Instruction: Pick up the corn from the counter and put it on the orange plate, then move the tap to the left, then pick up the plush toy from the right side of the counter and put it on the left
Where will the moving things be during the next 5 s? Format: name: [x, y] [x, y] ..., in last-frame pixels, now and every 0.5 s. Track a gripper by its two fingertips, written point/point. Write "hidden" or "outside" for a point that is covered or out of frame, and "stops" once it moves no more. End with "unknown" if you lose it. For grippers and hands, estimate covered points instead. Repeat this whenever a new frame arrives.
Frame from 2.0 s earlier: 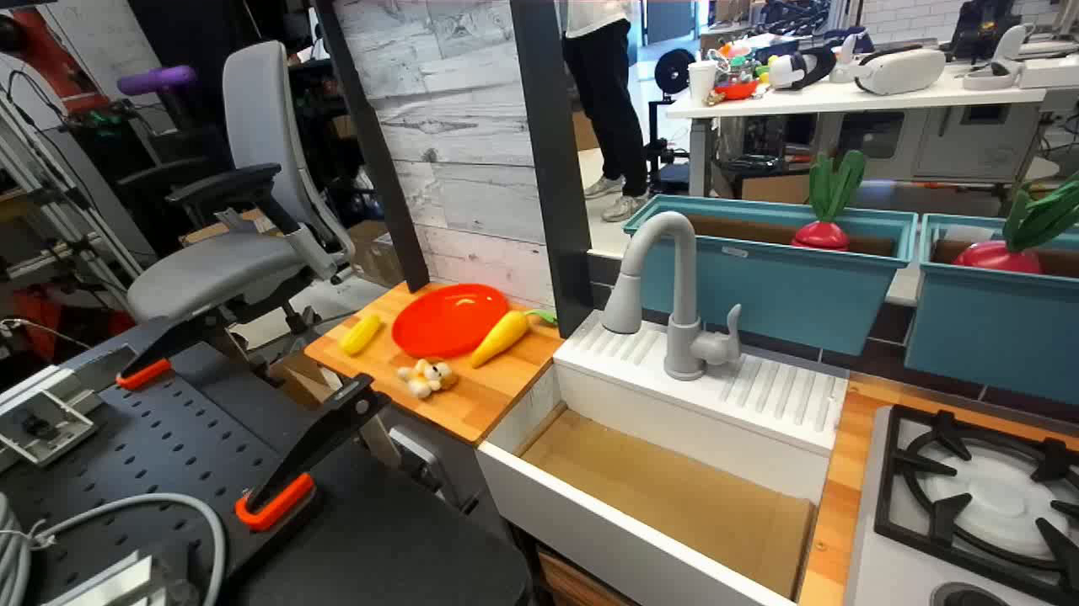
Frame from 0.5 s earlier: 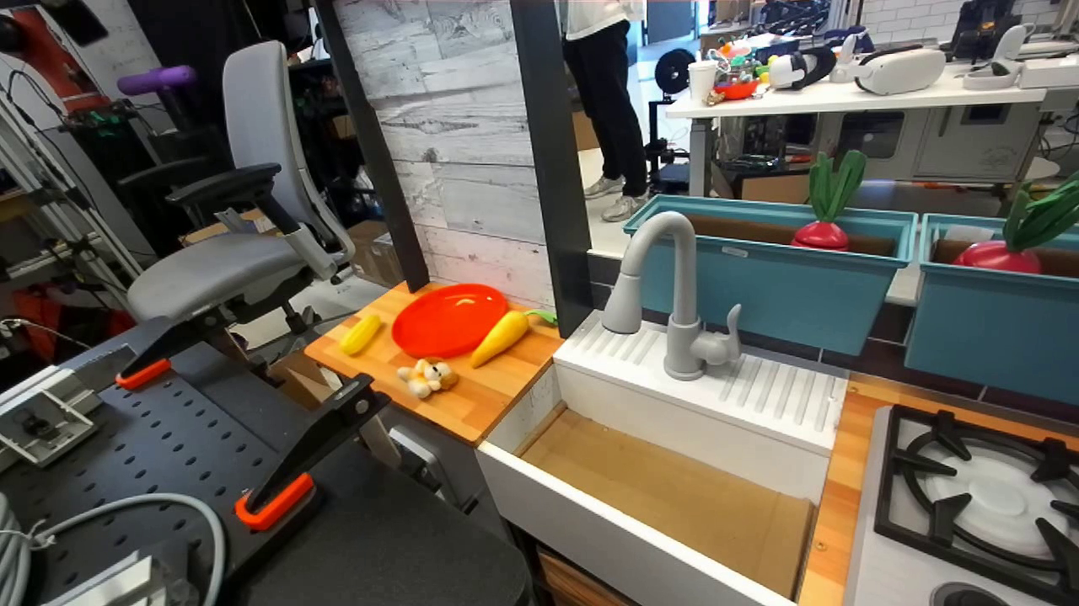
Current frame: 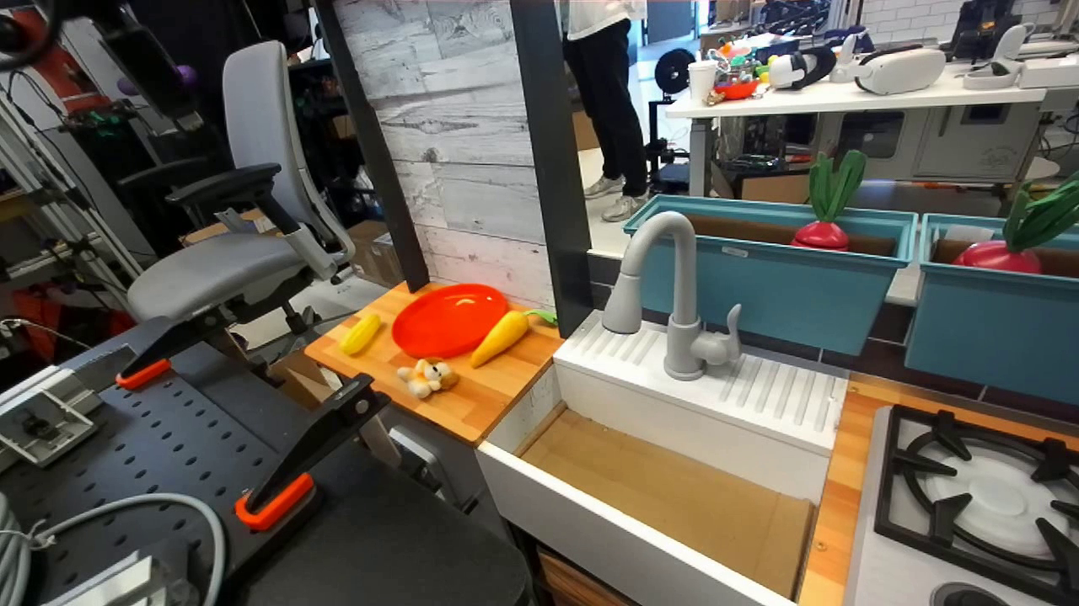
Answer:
yellow toy corn: [361, 333] [361, 333] [361, 333] [362, 331] [367, 324] [377, 308] [387, 293] [416, 294] [432, 305] [439, 316] [440, 321]
gripper: [214, 149]/[197, 127] [266, 243]/[245, 217] [322, 300]/[300, 273] [351, 335]/[331, 308] [358, 343]/[347, 328] [356, 336]/[349, 327] [361, 312]/[353, 303] [400, 314]/[393, 304] [420, 327]/[414, 316] [426, 336]/[420, 325] [429, 344]/[418, 322]

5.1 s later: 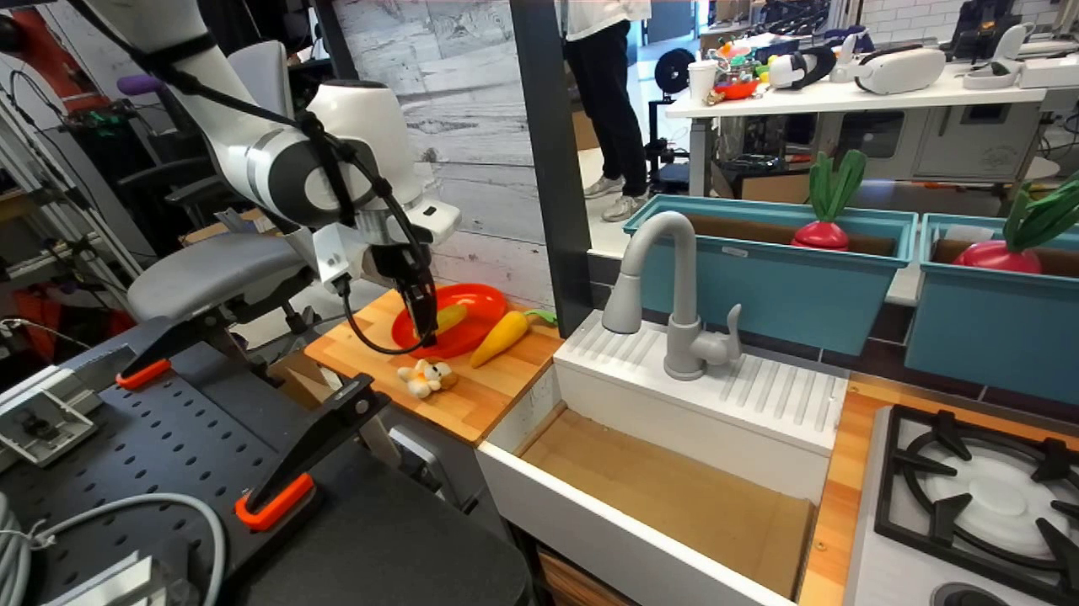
gripper: [430, 344]/[416, 318] [428, 334]/[413, 305] [403, 314]/[388, 284] [422, 288]/[400, 265] [511, 258]/[467, 245] [587, 245]/[524, 237] [625, 266]/[558, 257] [664, 293]/[589, 277] [644, 305]/[608, 296] [645, 288]/[608, 280] [641, 288]/[617, 283]

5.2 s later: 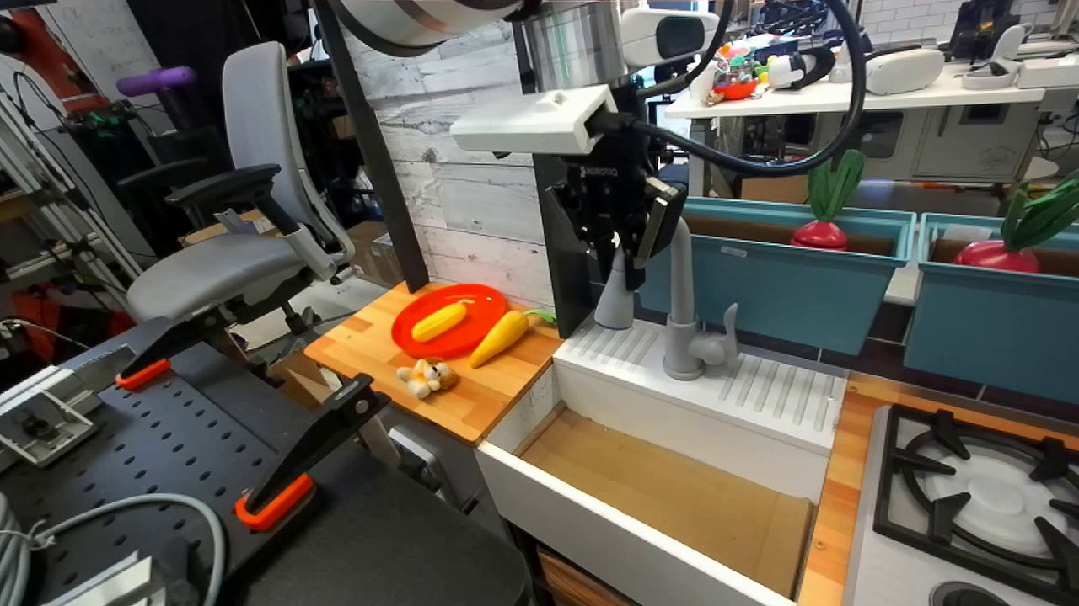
gripper: [637, 288]/[614, 282] [613, 276]/[596, 266] [604, 257]/[592, 246] [602, 254]/[581, 234] [605, 253]/[569, 219] [528, 259]/[498, 225] [446, 302]/[419, 270] [407, 353]/[379, 323] [424, 373]/[389, 347] [436, 392]/[399, 369] [444, 388]/[423, 376]

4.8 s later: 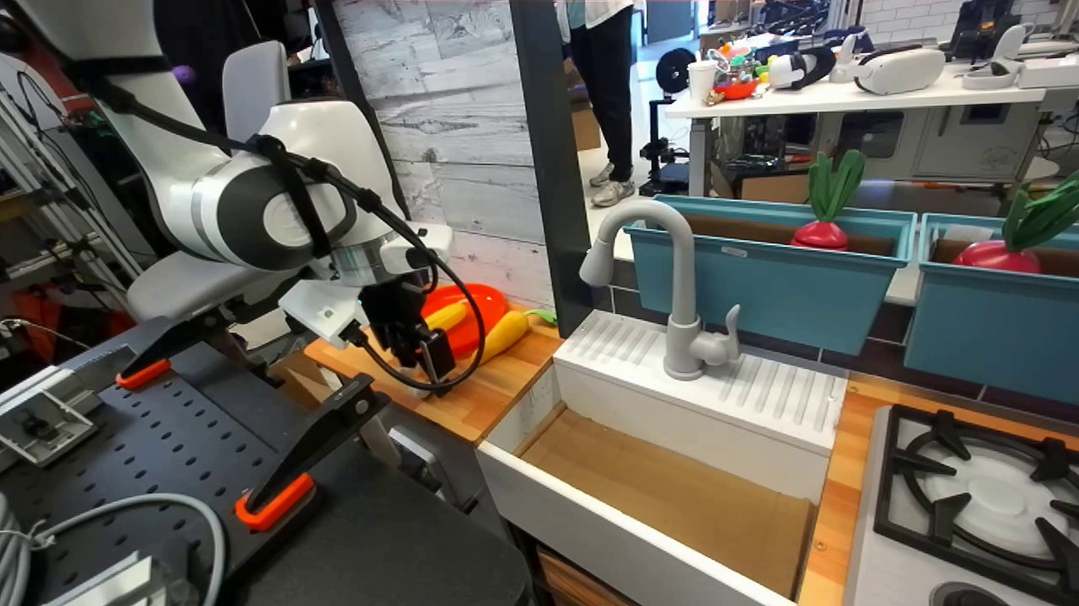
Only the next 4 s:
small tan and white plush toy: [427, 377] [429, 367] [422, 337] [410, 308] [389, 305] [367, 302] [359, 304] [362, 310] [365, 316]
gripper: [443, 391]/[414, 374] [443, 379]/[434, 374] [430, 365]/[423, 361] [422, 307]/[416, 304] [380, 288]/[374, 285] [362, 297]/[356, 294] [372, 319]/[366, 317] [384, 324]/[368, 317] [392, 314]/[358, 299]

